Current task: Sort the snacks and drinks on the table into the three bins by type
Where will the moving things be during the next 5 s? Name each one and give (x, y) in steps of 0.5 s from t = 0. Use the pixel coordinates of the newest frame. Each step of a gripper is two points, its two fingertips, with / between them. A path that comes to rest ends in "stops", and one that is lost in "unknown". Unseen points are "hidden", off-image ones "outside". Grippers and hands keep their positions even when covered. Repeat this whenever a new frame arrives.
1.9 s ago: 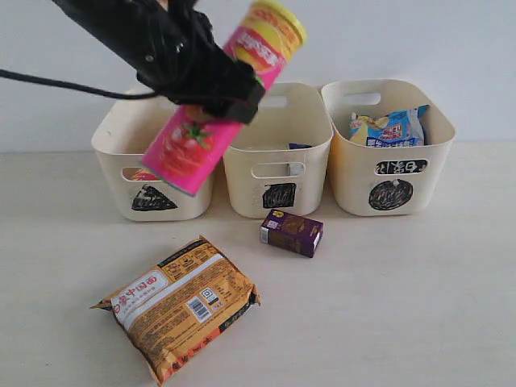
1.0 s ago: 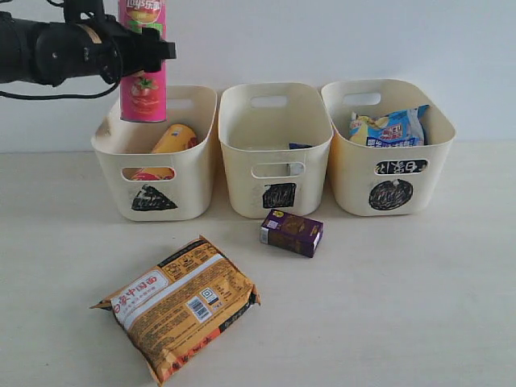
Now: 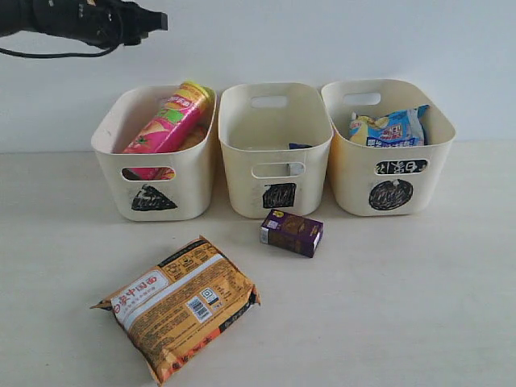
pink chip can: (164, 133) (157, 136) (153, 137) stops
purple drink carton: (292, 233) (292, 233) (292, 233) (292, 233) (292, 233) (292, 233) (292, 233) (292, 233) (292, 233) (293, 233) (304, 212)
robot's left gripper: (126, 32)/(146, 31) (100, 9)/(104, 9) outside (44, 80)/(48, 80) (158, 143)/(160, 145) (279, 196)/(337, 238) (270, 189)/(337, 215) (279, 203)/(342, 221) (275, 215)/(335, 234) (269, 231)/(328, 251) (280, 215)/(329, 233)

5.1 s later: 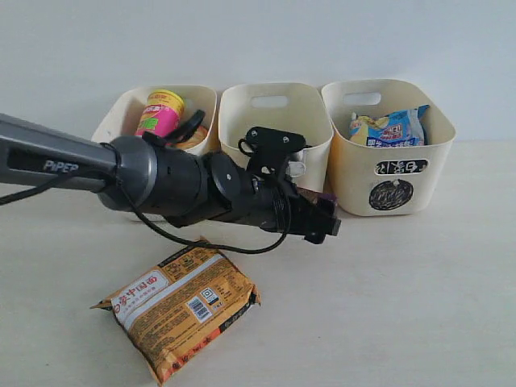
purple drink carton: (307, 207) (331, 168) (247, 38) (240, 47) (246, 73) (256, 93) (272, 170) stops
robot's left gripper: (285, 208)/(335, 225) (300, 166)/(354, 187) (209, 21)/(271, 28) (214, 51)/(269, 59) (223, 76)/(272, 84) (232, 97)/(280, 106) (232, 104)/(285, 114) (266, 95)/(270, 95) (96, 21)/(100, 20) outside outside

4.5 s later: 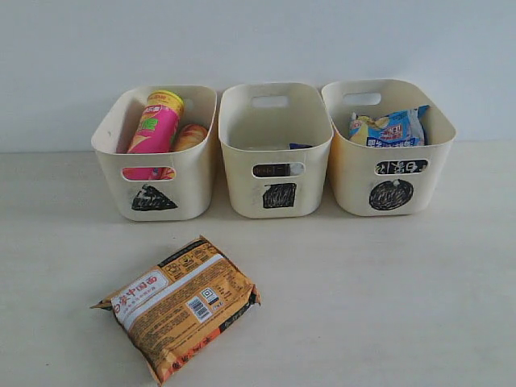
orange noodle packet: (180, 306) (180, 306) (180, 306) (180, 306) (180, 306) (180, 306) (180, 306) (168, 314) (193, 292) (212, 249) (214, 221)
robot's right gripper: outside outside outside (387, 212)/(387, 212) (236, 256)/(281, 248) (197, 272)/(253, 269) (178, 282)/(232, 284) (195, 311)/(218, 312) (227, 274)/(231, 274) (222, 215)/(223, 215) (221, 184)/(221, 184)

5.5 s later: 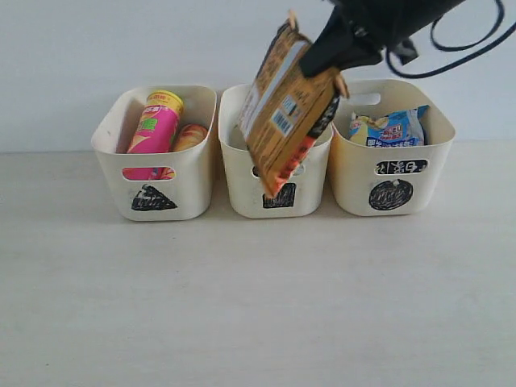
orange noodle packet: (290, 105) (412, 53) (407, 94) (400, 119) (397, 126) stops
robot's right gripper: (306, 68)/(306, 68) (434, 1)/(434, 1) (426, 48)/(426, 48) (412, 73)/(425, 86) (435, 47)/(441, 51) outside outside outside outside stops

